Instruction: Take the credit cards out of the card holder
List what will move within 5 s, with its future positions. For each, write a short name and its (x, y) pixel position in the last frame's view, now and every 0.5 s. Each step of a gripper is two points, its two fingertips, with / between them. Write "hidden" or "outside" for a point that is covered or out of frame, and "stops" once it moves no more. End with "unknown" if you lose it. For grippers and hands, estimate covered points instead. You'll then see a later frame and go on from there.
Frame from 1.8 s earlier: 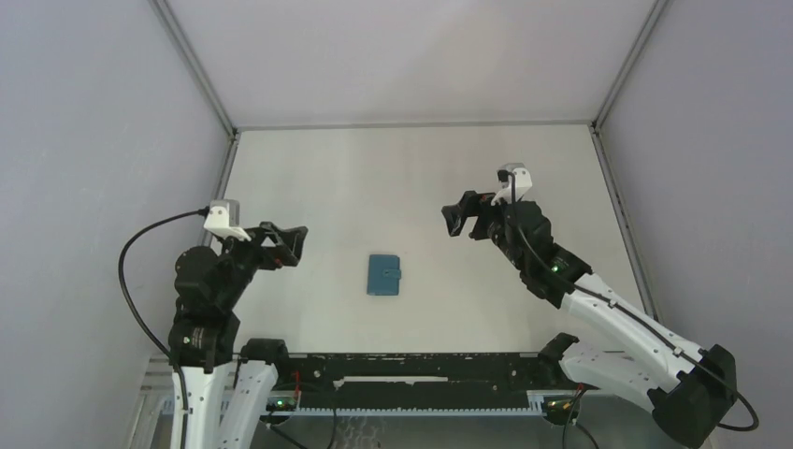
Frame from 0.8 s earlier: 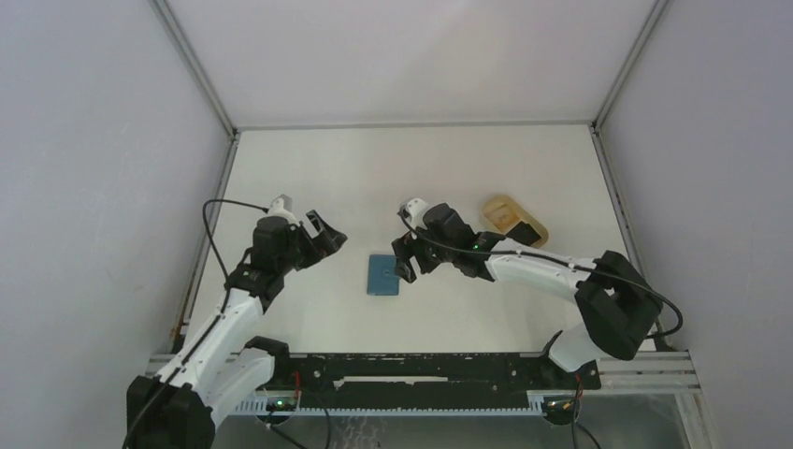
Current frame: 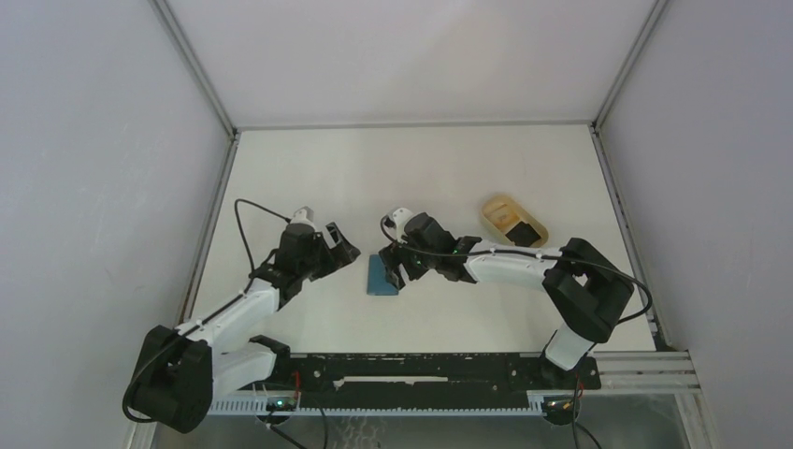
blue card holder: (384, 275) (384, 275) (384, 275) (384, 275) (383, 277) (383, 280) (383, 282) (382, 281) (383, 279) (394, 275) (397, 265)
robot's left gripper: (333, 263)/(357, 251) (333, 261)/(358, 249) (336, 265)/(360, 254) (349, 266)/(372, 257) (360, 264)/(372, 259) (361, 265)/(371, 262) (359, 268)/(368, 265) (368, 276)/(375, 274) (370, 272)/(375, 270) (378, 271)/(382, 270) (378, 271)/(382, 270)
robot's right gripper: (387, 279)/(408, 262) (381, 270)/(405, 254) (382, 271)/(404, 259) (384, 268)/(404, 259) (382, 274)/(396, 264) (381, 278)/(394, 267) (382, 283)/(394, 270) (382, 287)/(393, 275) (390, 276)/(390, 276) (404, 268)/(404, 268) (410, 256)/(410, 256)

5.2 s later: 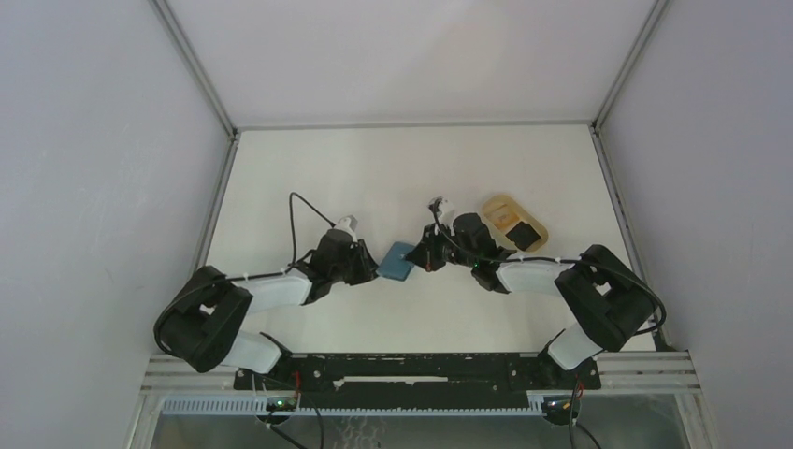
blue card holder: (398, 262) (403, 269) stops
robot's left gripper: (376, 272)/(381, 270) (365, 275)/(380, 263) (383, 277)/(389, 263) (383, 277)/(388, 263) (383, 277)/(388, 264) (383, 277)/(389, 264) (383, 277)/(389, 264) (383, 277)/(389, 264) (384, 278)/(389, 265) (391, 280)/(395, 271) (394, 277)/(394, 277)
robot's right gripper: (406, 256)/(406, 256) (406, 259)/(406, 259) (403, 262)/(403, 262) (403, 271)/(415, 263) (407, 267)/(407, 267) (406, 270)/(413, 264) (407, 278)/(418, 269) (409, 273)/(409, 273) (409, 270)/(409, 270) (404, 267)/(404, 267) (412, 268)/(412, 268)

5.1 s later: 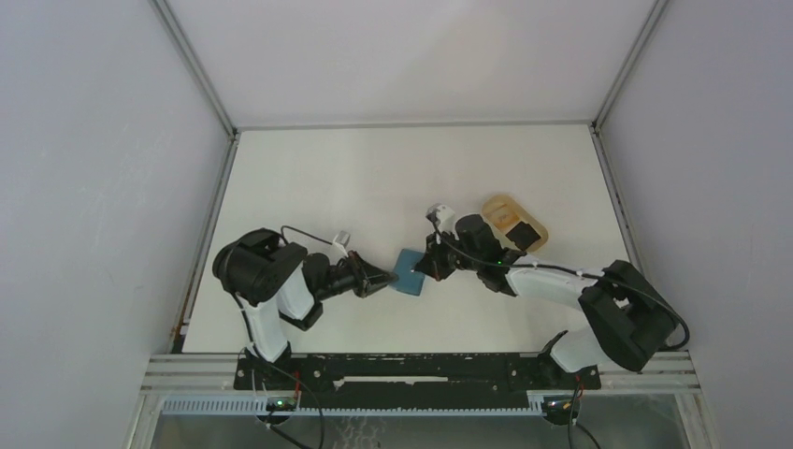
blue card holder: (409, 272) (409, 270) (399, 270) (389, 269) (379, 269) (377, 270) (374, 270) stops
robot's left gripper: (397, 275)/(397, 275) (393, 274)/(393, 274) (389, 269)/(389, 269) (379, 273)/(379, 273) (369, 274)/(369, 274) (367, 274)/(367, 274) (365, 275)/(365, 275) stops
robot's right gripper: (416, 266)/(416, 266) (427, 260)/(427, 260) (432, 259)/(432, 259) (409, 263)/(424, 256) (386, 262)/(401, 257) (379, 271)/(394, 267) (376, 269)/(386, 266) (380, 264)/(385, 263) (397, 252)/(402, 251) (396, 258)/(412, 254) (373, 266)/(390, 258)

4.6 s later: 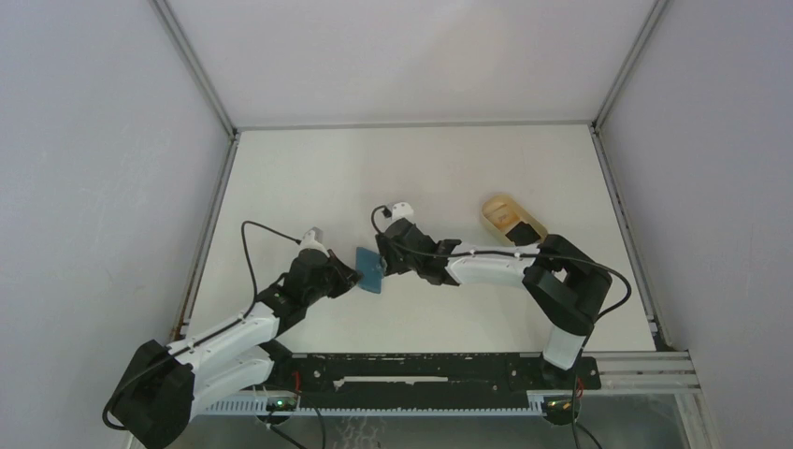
robot's right gripper: (383, 261)/(400, 255) (373, 268)/(391, 260) (377, 267)/(392, 261) (387, 265)/(398, 261) (396, 266)/(397, 265) (398, 263)/(398, 263) (403, 251)/(406, 251) (374, 275)/(394, 265) (368, 265)/(386, 256) (377, 267)/(386, 263) (379, 264)/(388, 260)

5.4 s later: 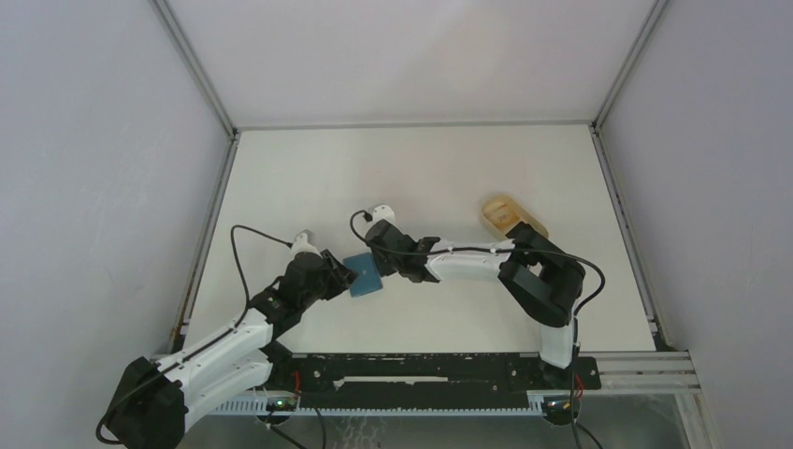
blue card holder: (363, 274) (368, 270) (373, 267) (379, 264) (381, 263) (380, 264) (379, 265) (376, 266) (376, 267) (379, 267) (386, 266)
robot's left gripper: (347, 277)/(355, 273) (346, 277)/(355, 272) (347, 277)/(363, 268) (352, 274)/(368, 264) (357, 275)/(373, 265) (360, 275)/(375, 266) (360, 275)/(374, 266) (364, 273)/(364, 273) (362, 274)/(362, 274) (365, 275)/(365, 275) (371, 274)/(371, 274)
robot's right gripper: (382, 259)/(382, 259) (387, 253)/(387, 253) (387, 248)/(387, 248) (387, 247)/(387, 247) (386, 246)/(386, 246) (386, 248)/(386, 248) (386, 249)/(386, 249) (386, 248)/(386, 248) (391, 251)/(391, 251) (405, 252)/(405, 252) (414, 251)/(414, 251)

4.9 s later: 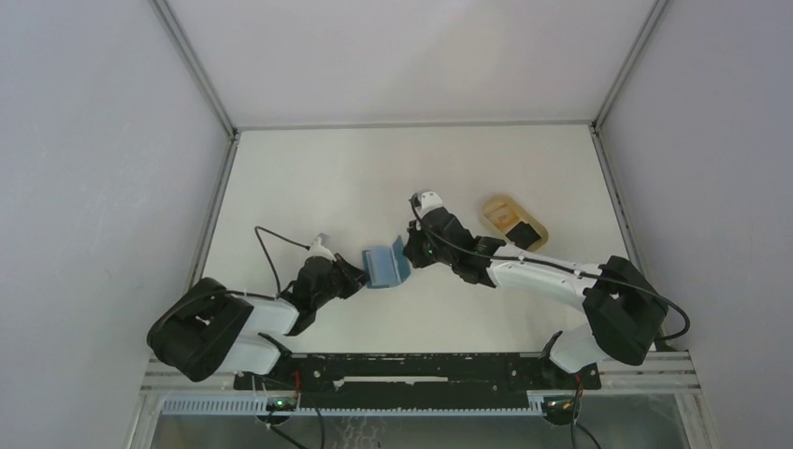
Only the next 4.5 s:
blue card holder: (387, 265) (382, 267) (377, 270) (375, 271) (373, 273) (371, 272) (372, 272) (374, 270) (377, 268) (379, 267)
robot's left gripper: (371, 274)/(371, 274) (361, 274)/(361, 274) (356, 275)/(356, 275) (355, 277)/(355, 277) (354, 278)/(354, 278) (351, 277)/(351, 277) (351, 277)/(351, 277) (352, 276)/(352, 276) (354, 275)/(354, 275) (362, 274)/(362, 274)
robot's right gripper: (407, 250)/(407, 250) (419, 262)/(436, 258) (388, 252)/(410, 241) (360, 273)/(380, 261) (355, 278)/(374, 266) (354, 273)/(374, 262) (361, 272)/(382, 258) (380, 267)/(402, 250) (377, 248)/(400, 234) (373, 283)/(388, 273)

